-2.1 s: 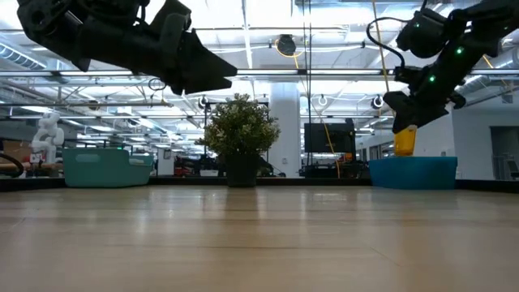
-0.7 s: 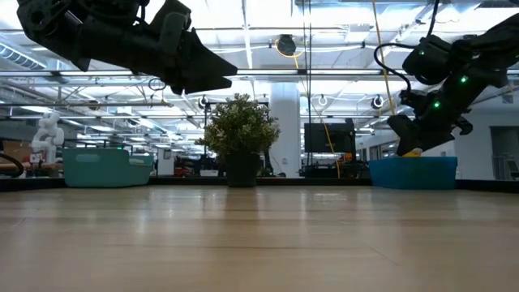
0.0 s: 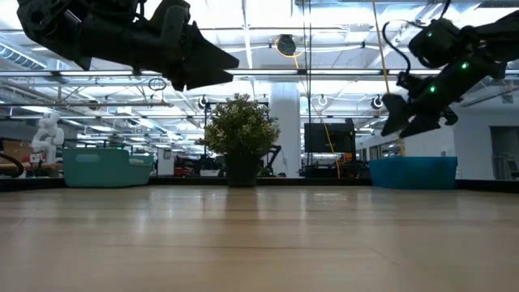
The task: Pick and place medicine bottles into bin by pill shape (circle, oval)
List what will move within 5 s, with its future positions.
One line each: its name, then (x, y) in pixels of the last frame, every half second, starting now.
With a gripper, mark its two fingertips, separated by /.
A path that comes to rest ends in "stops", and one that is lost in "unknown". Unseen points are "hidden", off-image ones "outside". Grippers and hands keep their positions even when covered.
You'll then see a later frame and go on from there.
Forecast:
robot's left gripper: (234, 78)/(239, 65) (222, 53)/(228, 36) (201, 39)/(210, 24) (189, 25)/(189, 24) (177, 41)/(177, 40) (151, 48)/(151, 48) (136, 60)/(136, 60) (131, 55)/(130, 55) (138, 56)/(137, 55) (138, 61)/(138, 61) (133, 47)/(132, 46)
robot's right gripper: (384, 133)/(401, 134) (369, 95)/(376, 102) (374, 86)/(377, 87) (369, 65)/(369, 66) (380, 65)/(380, 65) (391, 84)/(391, 84) (394, 88)/(394, 88) (397, 87)/(397, 87) (400, 82)/(400, 82) (400, 80)/(400, 80) (398, 78)/(398, 78)

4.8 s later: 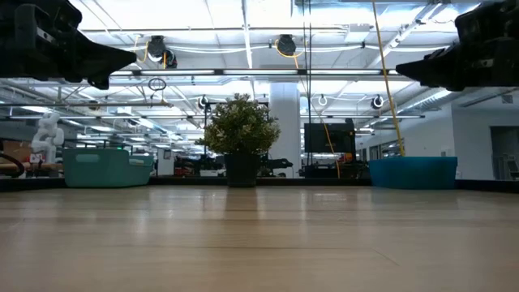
robot's left gripper: (136, 58)/(136, 58) (123, 44)/(123, 44) (124, 60)/(124, 59) (127, 75)/(127, 75) (128, 68)/(128, 68) (121, 57)/(121, 57) (118, 63)/(118, 63) stops
robot's right gripper: (398, 72)/(398, 72) (398, 78)/(398, 78) (399, 85)/(399, 85) (399, 86)/(399, 86) (399, 83)/(399, 83) (401, 88)/(401, 88) (401, 90)/(401, 90) (404, 88)/(404, 88) (407, 87)/(407, 87) (415, 81)/(415, 81) (419, 80)/(419, 80)

